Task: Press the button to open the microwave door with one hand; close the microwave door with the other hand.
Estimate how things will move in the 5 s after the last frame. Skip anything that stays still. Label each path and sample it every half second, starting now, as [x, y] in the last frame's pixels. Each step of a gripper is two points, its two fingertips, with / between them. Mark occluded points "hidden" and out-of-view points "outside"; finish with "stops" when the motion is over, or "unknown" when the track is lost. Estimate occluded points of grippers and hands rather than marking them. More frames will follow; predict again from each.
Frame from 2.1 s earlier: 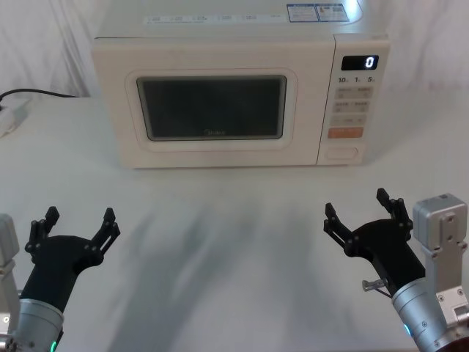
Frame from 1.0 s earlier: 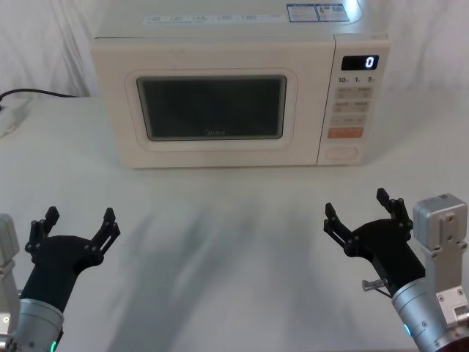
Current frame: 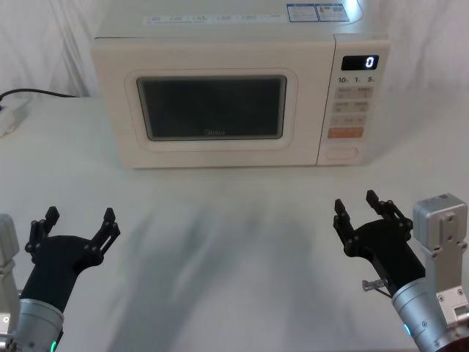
right gripper: [339, 201]/[370, 192] [350, 200]/[362, 196] [353, 199]/[358, 198] [346, 194]/[352, 192] [339, 180]/[344, 179] [339, 168]/[345, 167] [341, 159]/[346, 159] [340, 154]/[345, 153] [342, 152]/[348, 151] [343, 150]/[349, 149] [344, 149]/[350, 148]

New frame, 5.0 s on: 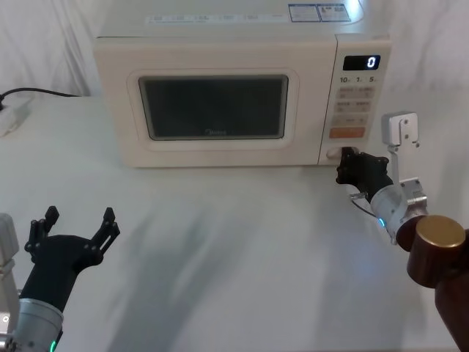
cream microwave door with window: [216, 103] [216, 103] [210, 130] [174, 168] [163, 173] [153, 177] [149, 179] stops
left gripper: [54, 209]/[109, 210] [54, 209]/[109, 210] [54, 209]/[109, 210] [54, 209]/[109, 210] [54, 209]/[109, 210] [54, 209]/[109, 210] [54, 209]/[109, 210] [54, 209]/[109, 210] [54, 209]/[109, 210] [57, 208]/[106, 209] [67, 205]/[98, 205]
right gripper: [344, 149]/[350, 148] [344, 148]/[350, 147] [342, 147]/[348, 147] [347, 152]/[353, 151] [352, 163]/[357, 162] [357, 174]/[362, 173] [357, 180]/[362, 179] [353, 181]/[358, 180] stops

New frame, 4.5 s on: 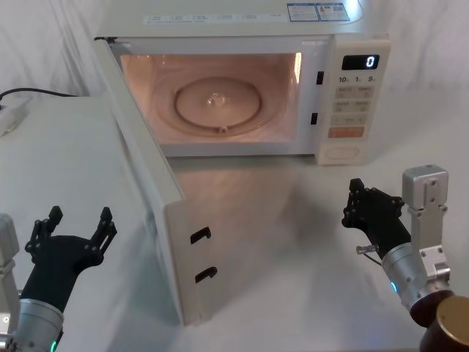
cream microwave door with window: [149, 179] [149, 179] [149, 179] [149, 179] [149, 179] [153, 176] [174, 162] [195, 148] [204, 139] [209, 133] [209, 133]
left gripper: [57, 208]/[106, 209] [67, 205]/[98, 205] [76, 202]/[89, 202] [83, 182]/[89, 183] [96, 154]/[103, 154] [110, 132]/[117, 133] [140, 118]/[147, 120] [170, 105]/[176, 107] [180, 100]/[186, 102] [186, 97]/[192, 99] [192, 93]/[197, 95]

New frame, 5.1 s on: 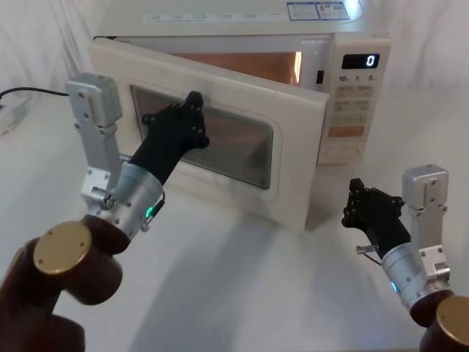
cream microwave door with window: [209, 133] [211, 124] [214, 114] [215, 108] [216, 104] stops
left gripper: [193, 92]/[199, 94] [209, 80]/[215, 82] [226, 69]/[232, 70] [233, 60]/[239, 62] [236, 56]/[242, 58] [239, 54]/[244, 56] [240, 54]/[246, 55] [230, 67]/[236, 68] [210, 90]/[216, 92] [186, 119]/[192, 120] [167, 145]/[173, 146]

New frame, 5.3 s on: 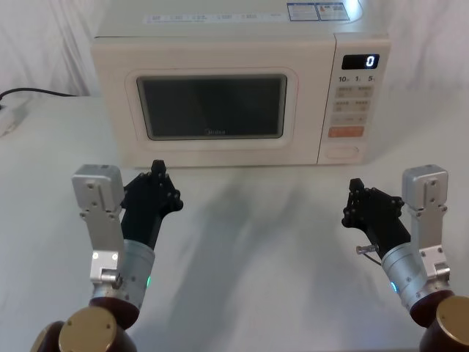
left gripper: [156, 161]/[162, 162] [156, 165]/[162, 165] [154, 166]/[163, 167] [152, 165]/[166, 166] [149, 164]/[170, 165] [142, 163]/[177, 164] [134, 164]/[185, 166] stops
right gripper: [353, 180]/[358, 180] [351, 180]/[359, 179] [347, 181]/[362, 178] [341, 182]/[368, 176] [334, 183]/[374, 175] [331, 184]/[377, 174] stops

